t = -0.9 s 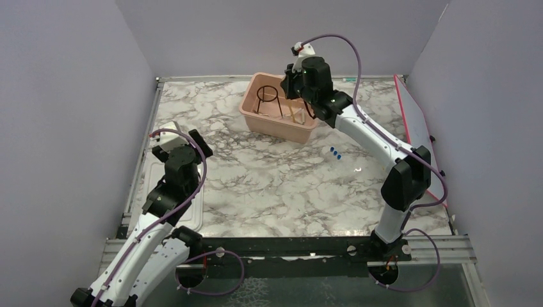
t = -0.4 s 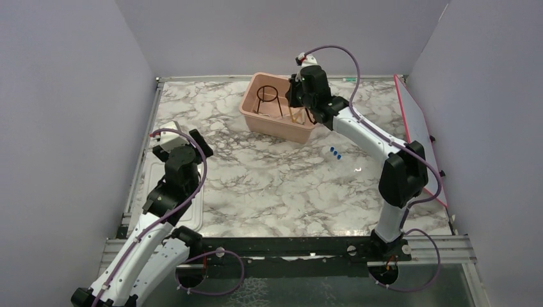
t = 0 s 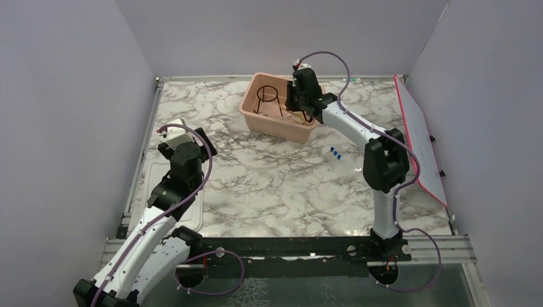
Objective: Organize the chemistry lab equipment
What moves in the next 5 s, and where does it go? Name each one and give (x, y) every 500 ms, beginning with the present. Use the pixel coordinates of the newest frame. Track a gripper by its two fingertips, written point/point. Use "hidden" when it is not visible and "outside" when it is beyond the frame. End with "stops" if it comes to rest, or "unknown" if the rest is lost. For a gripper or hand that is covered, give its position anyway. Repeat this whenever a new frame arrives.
white plastic lid: (174, 195) (174, 195) (174, 195) (174, 195) (179, 194) (206, 190) (226, 188) (235, 188) (245, 163) (261, 122) (282, 88)
robot's left gripper: (182, 145)/(204, 136) (187, 151)/(210, 144) (193, 166)/(206, 162) (196, 168)/(203, 166) (201, 170)/(204, 169) (236, 161)/(239, 162) (258, 162)/(261, 163) (264, 164)/(266, 165) (260, 156)/(268, 160) (237, 125)/(255, 127) (233, 124)/(252, 120)
robot's right gripper: (286, 104)/(291, 103) (290, 97)/(297, 97) (287, 131)/(291, 131) (287, 132)/(290, 132) (287, 134)/(290, 134) (284, 141)/(288, 141) (273, 149)/(280, 149) (258, 148)/(265, 149) (259, 141)/(261, 142) (282, 107)/(284, 108) (313, 73)/(315, 76)

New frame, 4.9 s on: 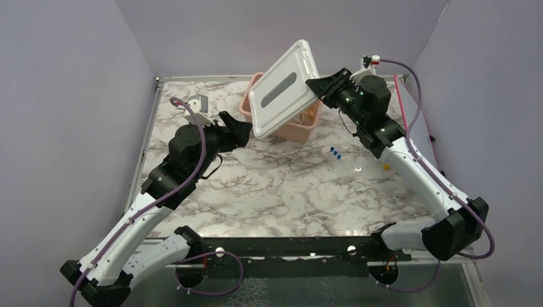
white plastic lid: (283, 89) (276, 84) (273, 82) (277, 86) (281, 94) (283, 98) (284, 98) (284, 99) (282, 97) stops
robot's left gripper: (231, 126)/(250, 123) (227, 104)/(247, 96) (226, 100)/(242, 91) (237, 105)/(249, 99) (241, 103)/(251, 99) (240, 104)/(252, 101) (242, 99)/(250, 97) (245, 96)/(252, 94) (242, 98)/(250, 96) (233, 96)/(248, 92) (206, 91)/(231, 89)
robot's right gripper: (309, 81)/(311, 83) (309, 62)/(311, 65) (302, 73)/(303, 76) (309, 86)/(311, 89) (316, 100)/(322, 107) (316, 111)/(326, 115) (314, 112)/(321, 114) (315, 116)/(321, 118) (312, 113)/(319, 114) (310, 103)/(320, 104) (326, 101)/(338, 100)

